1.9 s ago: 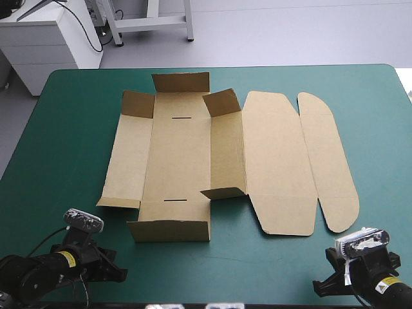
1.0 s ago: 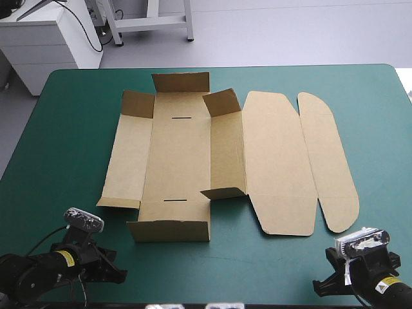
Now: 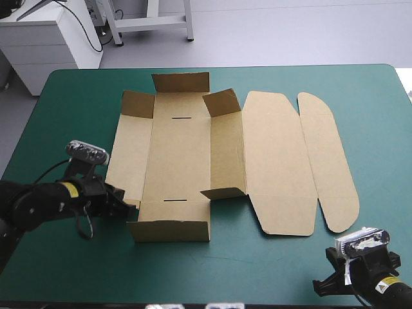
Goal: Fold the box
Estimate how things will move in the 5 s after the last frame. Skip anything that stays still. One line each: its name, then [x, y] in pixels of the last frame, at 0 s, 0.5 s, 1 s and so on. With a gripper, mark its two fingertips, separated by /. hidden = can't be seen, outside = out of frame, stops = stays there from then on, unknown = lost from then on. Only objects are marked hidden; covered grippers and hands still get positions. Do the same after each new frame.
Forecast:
brown cardboard box: [232, 160] [232, 160] [232, 160] [232, 160] [232, 160] [232, 160] [232, 160] [234, 159] [244, 169] [254, 179] [257, 192]
left gripper: [122, 190]/[124, 192] [119, 162]/[120, 166] [109, 154]/[107, 160] [95, 159]/[88, 166] [81, 164]/[70, 171] [116, 168]/[107, 176] [135, 168]/[126, 172] [133, 164]/[131, 166] [151, 146]/[149, 146] [169, 127]/[167, 126] [189, 114]/[188, 111]

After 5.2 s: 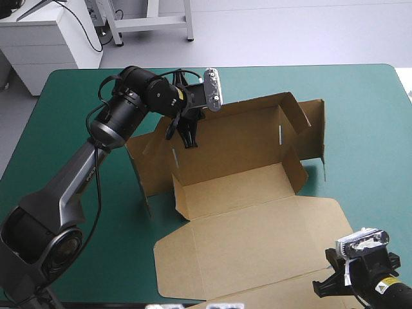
brown cardboard box: [245, 203] [245, 206] [241, 206] [236, 209] [230, 211] [227, 212] stops
left gripper: [203, 117]/[202, 114] [208, 119]/[208, 115] [207, 120]/[207, 117] [203, 128]/[203, 121] [199, 136]/[199, 125] [196, 140]/[196, 127] stops
right gripper: [327, 254]/[330, 250] [327, 254]/[330, 250] [327, 253]/[330, 249] [330, 240]/[332, 236] [332, 226]/[335, 222] [332, 201]/[335, 196] [330, 156]/[332, 152] [327, 111]/[328, 107] [312, 98]/[314, 94] [298, 100]/[299, 96] [295, 106]/[296, 102]

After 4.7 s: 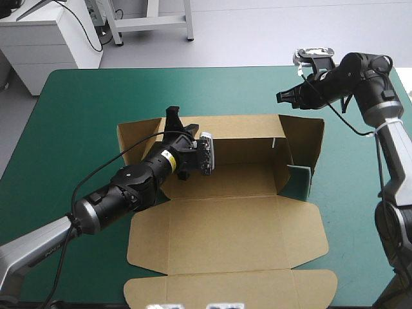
brown cardboard box: [227, 213] [226, 213] [226, 213] [225, 213] [224, 214] [222, 215] [218, 216] [212, 218] stops
right gripper: [294, 101]/[295, 97] [296, 109]/[297, 105] [298, 117]/[299, 114] [295, 129]/[297, 126] [290, 144]/[291, 140] [284, 159]/[286, 155] [279, 175]/[281, 171] [271, 186]/[273, 183] [261, 183]/[263, 179] [265, 175]/[272, 173] [268, 171]/[276, 169]

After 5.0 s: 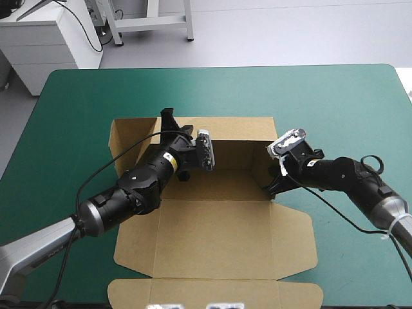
brown cardboard box: [210, 220] [214, 222] [217, 224] [220, 225] [220, 225] [220, 225] [222, 222] [225, 217] [229, 213] [233, 216] [237, 219]
left gripper: [192, 141]/[191, 127] [200, 161]/[201, 142] [208, 180]/[210, 156] [210, 200]/[211, 171] [177, 194]/[173, 167] [135, 140]/[136, 127] [110, 117]/[115, 111] [96, 118]/[99, 113] [82, 118]/[84, 115] stops
right gripper: [268, 171]/[276, 169] [267, 170]/[275, 168] [266, 170]/[273, 167] [266, 169]/[272, 167] [266, 169]/[272, 167] [266, 169]/[272, 167] [270, 168]/[276, 166] [277, 167]/[282, 165] [283, 165]/[288, 163] [277, 159]/[282, 157] [271, 154]/[277, 153]

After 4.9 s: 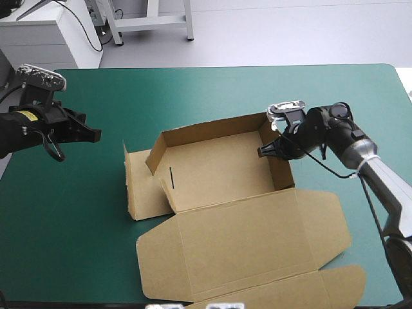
brown cardboard box: [237, 219] [235, 218] [234, 217] [234, 217] [234, 217] [240, 219] [245, 215] [250, 181] [265, 163] [261, 163] [266, 162]
left gripper: [84, 119]/[86, 116] [84, 120]/[86, 117] [85, 120]/[87, 117] [86, 120]/[88, 117] [87, 120]/[89, 117] [89, 121]/[91, 118] [91, 122]/[93, 118] [89, 122]/[91, 118] [98, 127]/[100, 124] [140, 142]/[140, 138] [159, 130]/[159, 127]
right gripper: [272, 153]/[277, 152] [267, 157]/[277, 155] [265, 158]/[280, 155] [270, 156]/[287, 151] [273, 158]/[290, 153] [274, 158]/[284, 155] [276, 151]/[282, 149] [295, 113]/[300, 111] [322, 103]/[327, 102] [322, 102]/[327, 101] [325, 102]/[330, 101]

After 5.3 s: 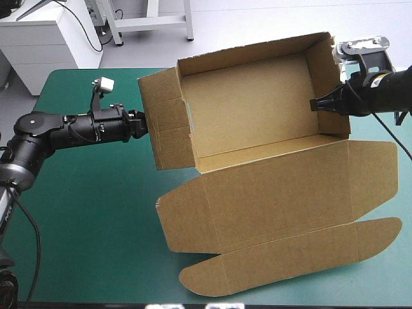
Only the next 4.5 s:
brown cardboard box: [269, 162] [270, 160] [267, 160] [261, 157] [253, 154] [243, 150] [232, 151] [228, 163] [231, 190] [230, 205]
left gripper: [167, 122]/[167, 119] [171, 111]/[171, 107] [173, 109]/[173, 104] [181, 111]/[179, 103] [187, 106]/[178, 99] [185, 103]/[170, 102] [170, 104]/[159, 104] [164, 114]/[157, 114] [170, 134]/[165, 135] [172, 146]/[167, 147]
right gripper: [326, 102]/[332, 101] [326, 102]/[331, 101] [325, 102]/[330, 100] [320, 98]/[325, 97] [311, 95]/[316, 94] [300, 93]/[305, 92] [288, 95]/[293, 94] [280, 105]/[285, 104] [277, 127]/[282, 125] [273, 141]/[278, 140]

